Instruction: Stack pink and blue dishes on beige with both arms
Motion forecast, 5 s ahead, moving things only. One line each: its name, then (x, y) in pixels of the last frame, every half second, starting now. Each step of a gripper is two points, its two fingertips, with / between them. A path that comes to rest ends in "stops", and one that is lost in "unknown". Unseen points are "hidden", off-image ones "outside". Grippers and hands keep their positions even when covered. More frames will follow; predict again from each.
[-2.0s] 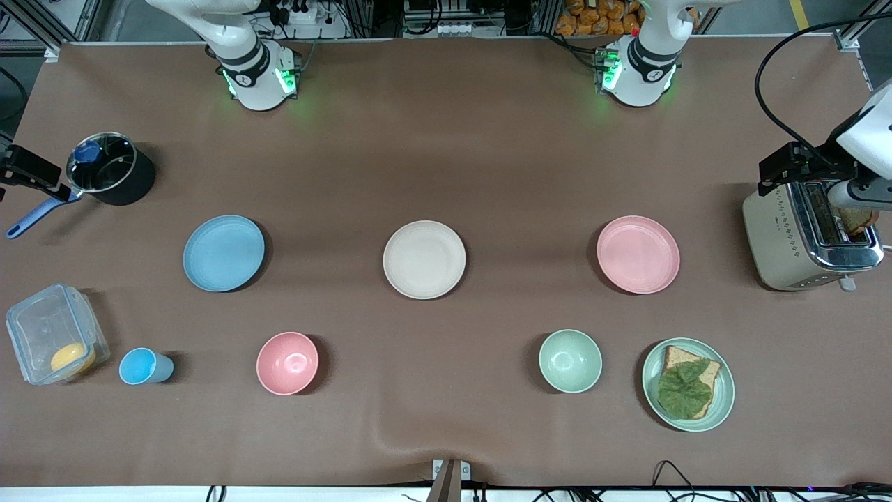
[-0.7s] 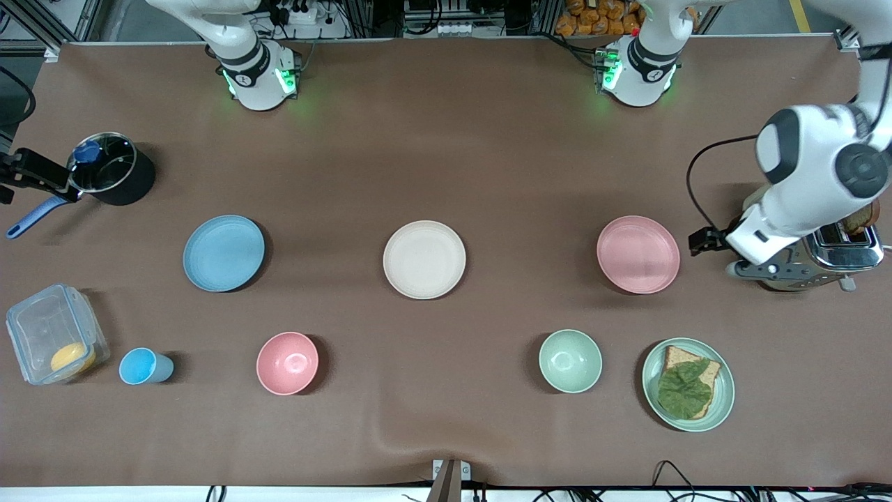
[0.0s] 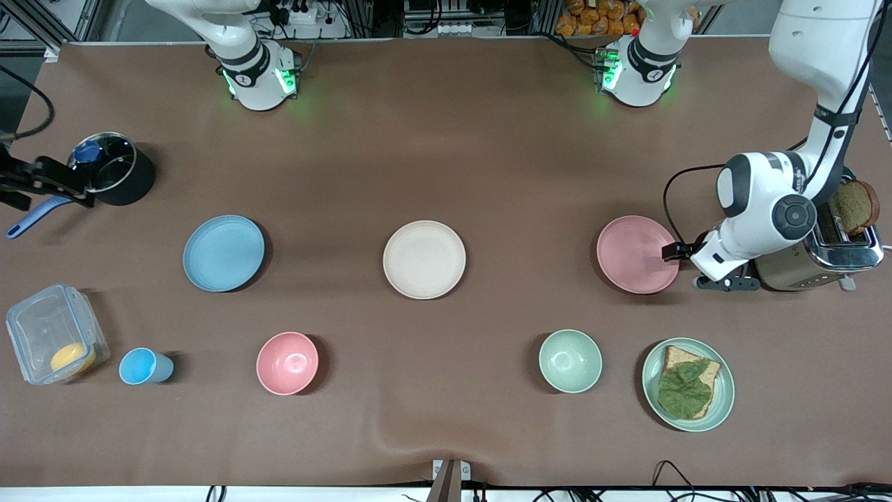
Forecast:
pink plate: (638, 254) (638, 254) (634, 259) (608, 265) (552, 266) (474, 262) (422, 259) stops
robot's left gripper: (667, 259)/(704, 260) (663, 260)/(695, 261) (670, 261)/(676, 262) (656, 272)/(658, 272) (585, 263)/(587, 263) (475, 252)/(477, 252) (459, 254)/(461, 254) (458, 253)/(460, 253) (459, 253)/(461, 252) (457, 263)/(479, 261) (555, 265)/(600, 259)
robot's right gripper: (32, 205)/(91, 202) (91, 258)/(146, 252) (85, 260)/(134, 256) (109, 275)/(149, 272) (167, 275)/(200, 271) (174, 269)/(197, 264) (174, 268)/(196, 263) (185, 262)/(188, 262) (188, 255)/(189, 255) (193, 246)/(194, 246) (194, 247)/(194, 247)

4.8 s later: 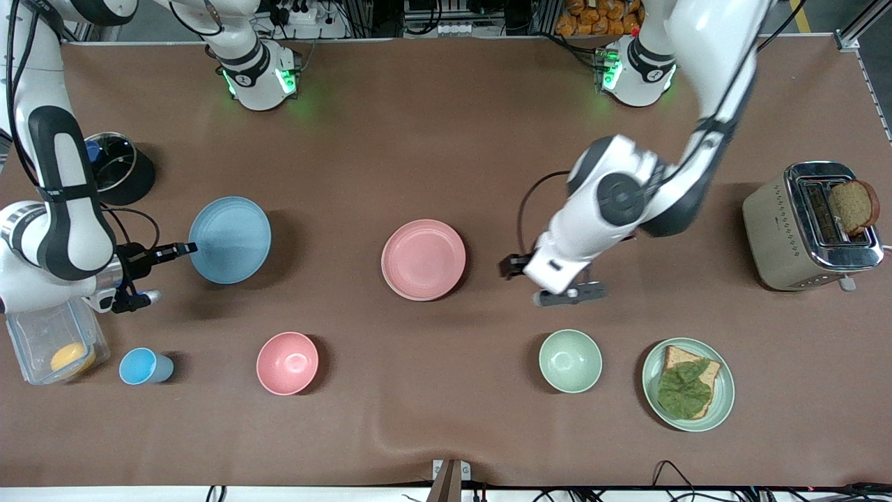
blue plate: (230, 240) (230, 241) (262, 241) (346, 247) (391, 253) (423, 259) (416, 261) stops
robot's left gripper: (509, 276)/(549, 270) (629, 242)/(682, 236) (683, 222)/(740, 214) (745, 207)/(806, 203) (741, 203)/(800, 200) (742, 196)/(800, 194) (743, 192)/(801, 189) (744, 192)/(803, 189) (738, 187)/(796, 184) (739, 184)/(798, 180) (747, 182)/(806, 179)
robot's right gripper: (193, 246)/(194, 246) (191, 248)/(191, 248) (227, 250)/(227, 250) (309, 255)/(310, 255) (369, 264)/(369, 264) (388, 261)/(390, 261) (362, 278)/(385, 273) (292, 296)/(328, 284) (179, 279)/(227, 266) (82, 223)/(139, 212) (74, 200)/(130, 192)

